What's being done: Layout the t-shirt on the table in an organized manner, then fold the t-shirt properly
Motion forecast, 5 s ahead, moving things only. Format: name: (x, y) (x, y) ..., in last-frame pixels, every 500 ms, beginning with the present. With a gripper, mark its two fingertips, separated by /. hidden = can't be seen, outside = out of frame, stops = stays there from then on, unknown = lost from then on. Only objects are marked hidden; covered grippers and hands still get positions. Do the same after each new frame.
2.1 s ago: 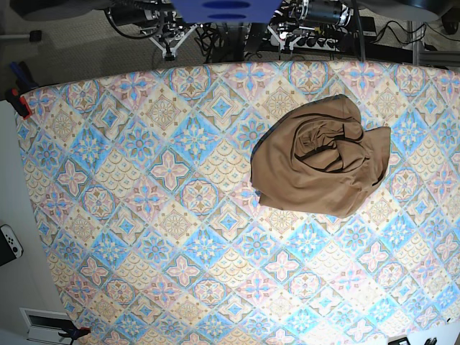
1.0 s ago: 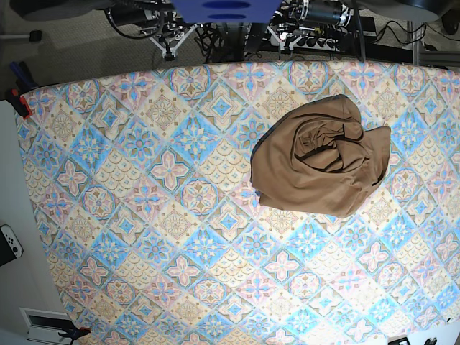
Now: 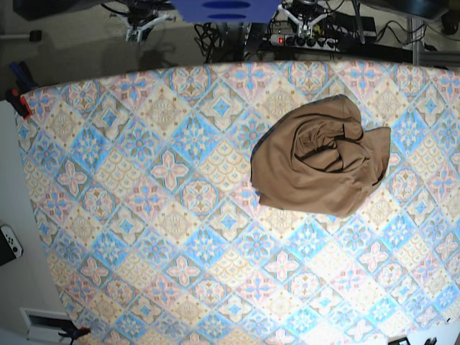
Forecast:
brown t-shirt: (319, 160) (319, 160) (319, 160) (319, 160) (319, 160) (319, 160) (319, 160) (319, 161) (318, 164) (310, 164) (275, 157)
robot's left gripper: (295, 34)/(295, 34) (297, 35)/(296, 35) (306, 41)/(306, 41) (330, 63)/(329, 63) (323, 93)/(323, 93) (362, 114)/(343, 115) (367, 132)/(349, 130) (342, 129)/(325, 122) (322, 125)/(320, 125) (249, 150)/(247, 148) (146, 155)/(145, 154)
robot's right gripper: (145, 33)/(145, 33) (139, 19)/(139, 19) (112, 28)/(112, 28) (98, 38)/(98, 38) (94, 65)/(93, 65) (105, 67)/(86, 67) (117, 60)/(99, 60) (116, 82)/(97, 81) (115, 90)/(96, 89) stops

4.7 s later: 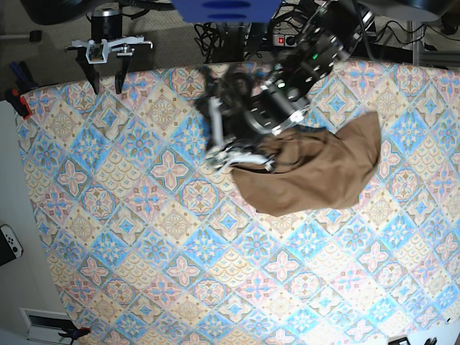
brown t-shirt: (305, 164) (255, 152) (257, 152) (257, 152) (257, 152) (257, 152) (253, 156) (248, 162) (241, 174) (232, 193) (235, 190)
robot's left gripper: (201, 162)/(200, 160) (148, 157)/(144, 151) (217, 134)/(199, 106) (277, 118)/(251, 100) (290, 139)/(263, 124) (277, 147)/(255, 132) (256, 153)/(255, 152) (226, 226)/(225, 225) (157, 265)/(157, 264) (170, 303)/(154, 292) (159, 260)/(136, 233)
robot's right gripper: (115, 88)/(97, 87) (116, 86)/(98, 86) (120, 77)/(102, 75) (124, 72)/(107, 71) (136, 72)/(118, 72) (136, 72)/(119, 72) (136, 72)/(119, 72) stops

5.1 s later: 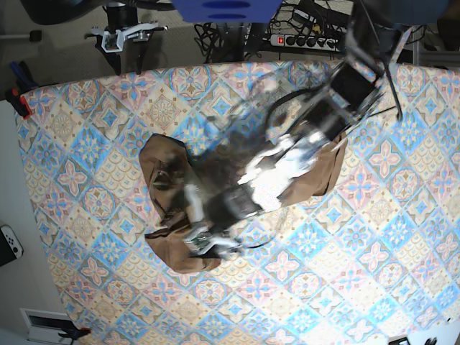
brown t-shirt: (235, 190) (236, 189) (236, 189) (236, 189) (236, 188) (235, 189) (233, 189) (232, 189) (229, 190) (218, 198) (227, 201)
robot's left gripper: (181, 253)/(158, 226) (302, 210)/(270, 193) (332, 167)/(300, 154) (333, 168)/(301, 155) (333, 168)/(301, 155) (332, 167)/(300, 154) (332, 141)/(305, 124) (311, 149)/(287, 129) (301, 151)/(300, 150) (333, 243)/(332, 242) (330, 289)/(329, 289)
robot's right gripper: (135, 70)/(118, 70) (155, 99)/(138, 102) (157, 133)/(140, 137) (155, 146)/(138, 149) (164, 132)/(148, 135) (160, 142)/(159, 142) (142, 137)/(141, 137) (143, 127)/(142, 127) (138, 131)/(137, 132) (131, 131)/(129, 131) (114, 130)/(113, 130)

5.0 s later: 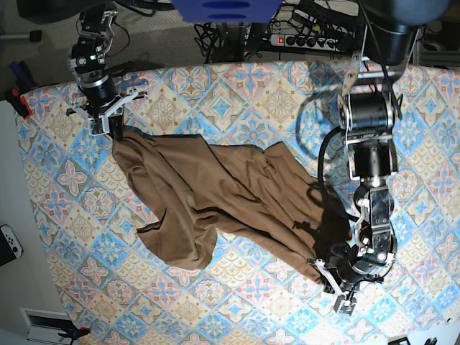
brown t-shirt: (227, 201) (227, 198) (228, 199) (228, 199) (229, 198) (244, 187) (263, 176) (259, 174) (256, 171) stops
robot's left gripper: (330, 289)/(329, 289) (336, 269)/(315, 263) (336, 205)/(316, 202) (313, 188)/(293, 186) (281, 196)/(279, 196) (321, 187)/(319, 186) (353, 178)/(352, 177) (326, 196)/(298, 169) (348, 168)/(318, 156) (347, 165)/(323, 163) (365, 164)/(341, 165)

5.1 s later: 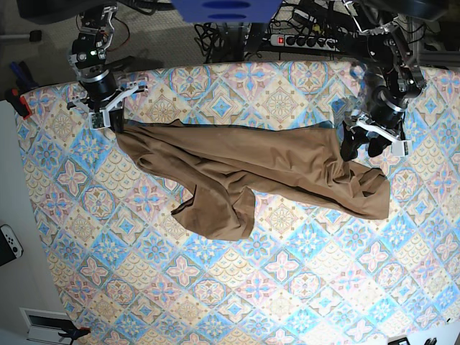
brown t-shirt: (256, 171) (255, 172) (254, 172) (258, 164) (264, 155) (285, 128) (241, 162) (242, 231) (213, 283) (196, 294) (217, 248)
robot's left gripper: (371, 162)/(348, 164) (355, 162)/(333, 163) (330, 171)/(319, 171) (323, 163)/(322, 163) (354, 125)/(352, 124) (366, 82)/(365, 81) (354, 186)/(353, 186) (357, 276)/(355, 276) (350, 344)/(349, 344) outside (366, 237)/(365, 237)
robot's right gripper: (115, 122)/(114, 123) (115, 121)/(114, 122) (116, 116)/(114, 116) (115, 118)/(114, 118) (116, 119)/(115, 119) (116, 118)/(115, 118) (110, 143)/(109, 143) (70, 220)/(69, 221) (55, 257)/(54, 257) (31, 298)/(30, 298) (79, 207)/(77, 207)

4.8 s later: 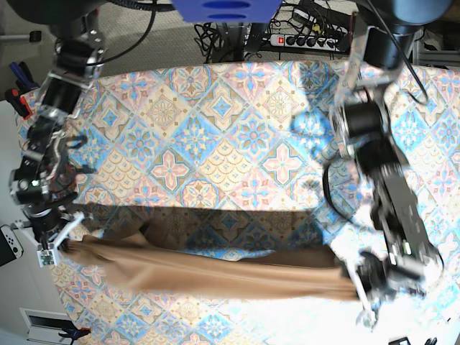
brown t-shirt: (212, 270) (223, 216) (240, 177) (243, 160) (239, 164) (234, 185) stops
robot's left gripper: (369, 297)/(368, 297) (357, 181)/(356, 181) (360, 119)/(360, 119) (357, 98)/(356, 98) (358, 113)/(357, 112) (366, 168)/(365, 168) (358, 161)/(357, 160) (358, 157)/(357, 157) (358, 154)/(358, 154) (358, 154)/(357, 154) (357, 150)/(357, 149)
robot's right gripper: (58, 237)/(57, 237) (99, 176)/(98, 176) (97, 128)/(96, 128) (93, 110)/(92, 110) (87, 117)/(86, 117) (92, 135)/(91, 135) (99, 160)/(98, 160) (94, 177)/(79, 180) (138, 149)/(124, 153) (167, 147)/(153, 153) (176, 138)/(163, 145)

